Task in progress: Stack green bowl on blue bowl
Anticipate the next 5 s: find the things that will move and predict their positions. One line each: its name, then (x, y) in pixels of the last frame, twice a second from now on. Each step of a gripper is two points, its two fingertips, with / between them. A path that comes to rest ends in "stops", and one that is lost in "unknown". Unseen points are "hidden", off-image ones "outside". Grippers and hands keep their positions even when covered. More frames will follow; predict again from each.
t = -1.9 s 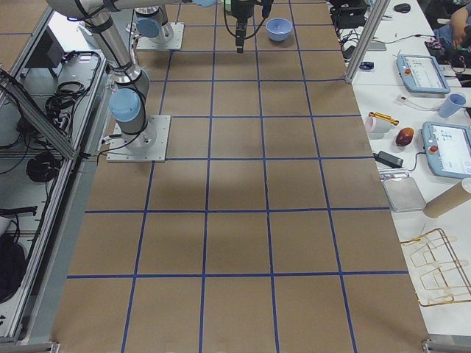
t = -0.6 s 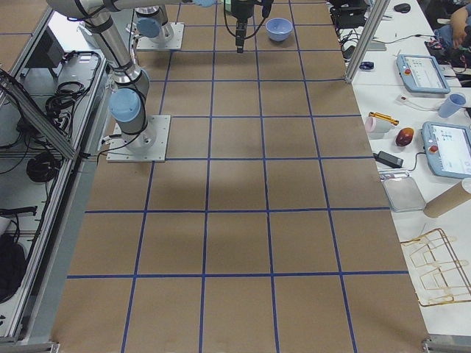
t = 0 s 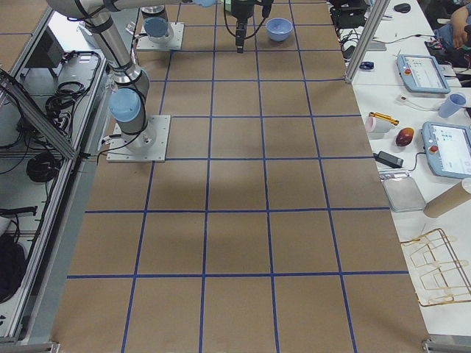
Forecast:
robot's left gripper: outside outside outside outside outside outside/(231, 1) outside/(230, 4) (230, 1)/(229, 6) (229, 5)/(229, 7) stops

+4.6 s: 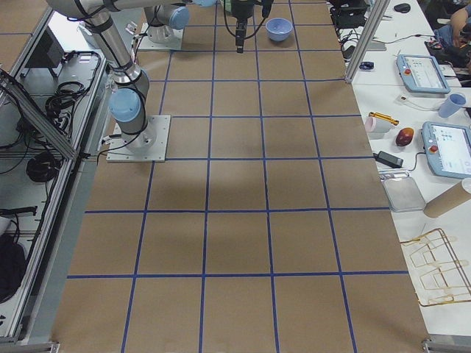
green bowl: (238, 4) hidden hidden hidden hidden hidden (275, 6) (276, 14) (277, 18) (278, 18) (279, 25)
robot's left gripper: (230, 6)/(230, 6) (231, 6)/(231, 7) (231, 4)/(231, 4) outside outside outside (271, 11)/(271, 11) (271, 18)/(271, 18) stops

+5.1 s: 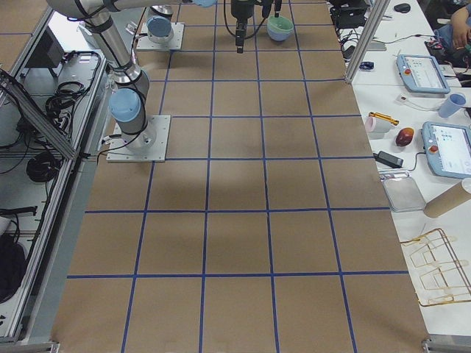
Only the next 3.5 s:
robot's left gripper: (273, 14)/(274, 19) (273, 6)/(274, 13) outside/(267, 5) outside/(260, 1) outside outside stops

